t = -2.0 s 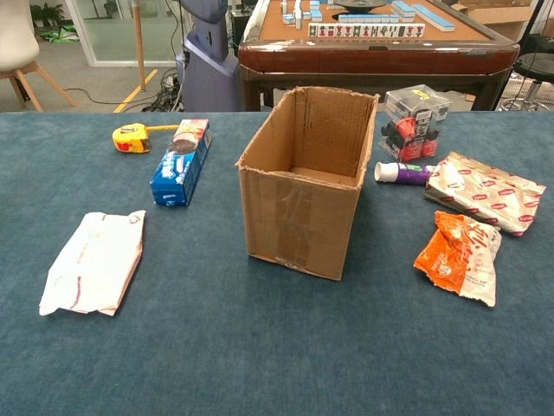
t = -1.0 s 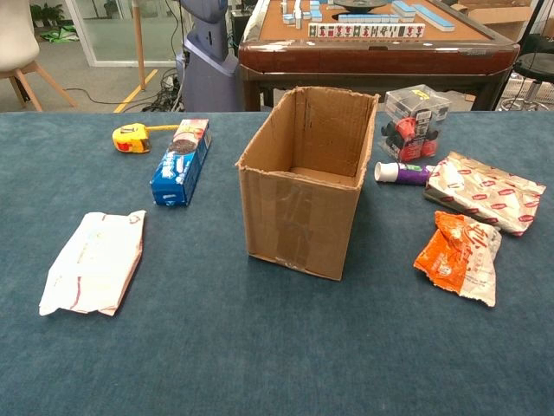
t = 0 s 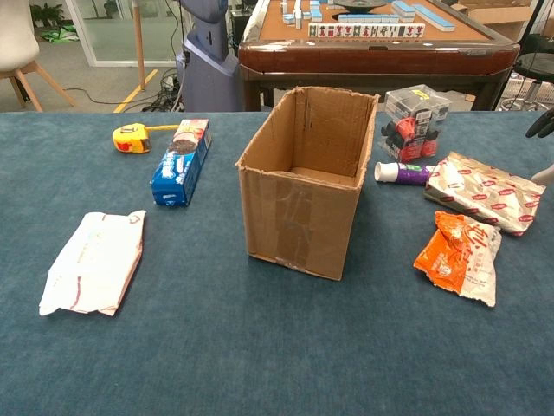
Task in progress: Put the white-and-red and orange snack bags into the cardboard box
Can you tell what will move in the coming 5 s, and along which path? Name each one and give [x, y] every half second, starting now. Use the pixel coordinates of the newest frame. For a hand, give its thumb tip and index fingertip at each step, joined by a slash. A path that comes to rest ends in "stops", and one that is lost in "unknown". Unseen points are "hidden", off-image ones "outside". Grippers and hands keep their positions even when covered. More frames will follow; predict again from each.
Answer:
white-and-red snack bag: [484, 193] [484, 193] [484, 193] [483, 190] [478, 162] [459, 100] [435, 87] [416, 69] [398, 62] [364, 71] [341, 106]
five-fingered robot hand: [532, 179]/[527, 135] [506, 201]/[497, 159] [485, 211]/[479, 166] [472, 201]/[470, 160] [464, 173]/[465, 133] [446, 112]/[448, 66] [426, 101]/[417, 48] [415, 89]/[384, 39] [407, 78]/[360, 39] [376, 85]/[327, 53] [361, 89]/[305, 57]

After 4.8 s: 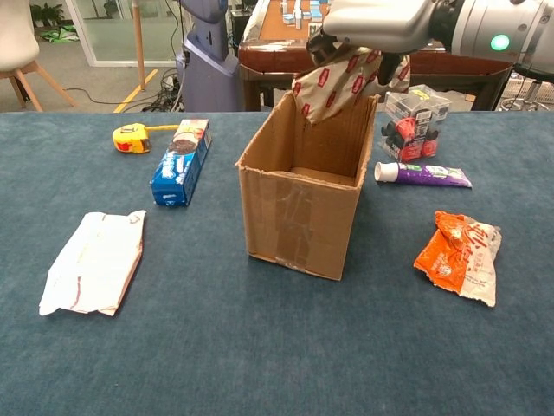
white-and-red snack bag: [348, 77] [330, 149] [324, 171] [320, 189] stops
orange snack bag: [461, 257] [461, 257] [461, 257] [461, 257] [461, 257] [461, 257] [461, 257] [461, 257] [467, 256] [449, 201] [399, 124]
five-fingered robot hand: [361, 90]/[313, 62] [360, 88]/[293, 48] [429, 106]/[357, 58] [499, 134]/[424, 84] [552, 198]/[492, 162] [552, 249]/[510, 205] [530, 259]/[467, 212] [501, 265]/[435, 222] [482, 265]/[440, 229] [456, 212]/[430, 171] [404, 138]/[384, 89]

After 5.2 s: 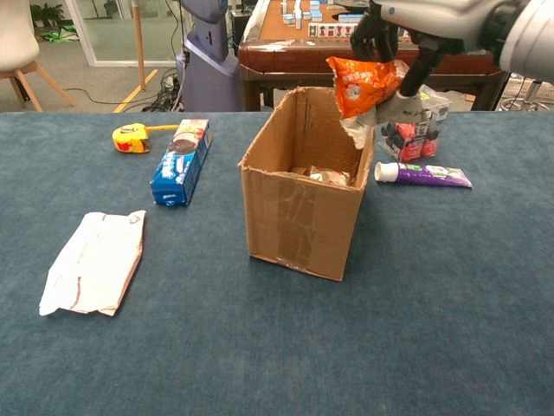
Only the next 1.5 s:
orange snack bag: [375, 96] [322, 107] [305, 153] [302, 175]
five-fingered robot hand: [379, 111]/[362, 60] [332, 113]/[312, 73] [356, 104]/[319, 53] outside

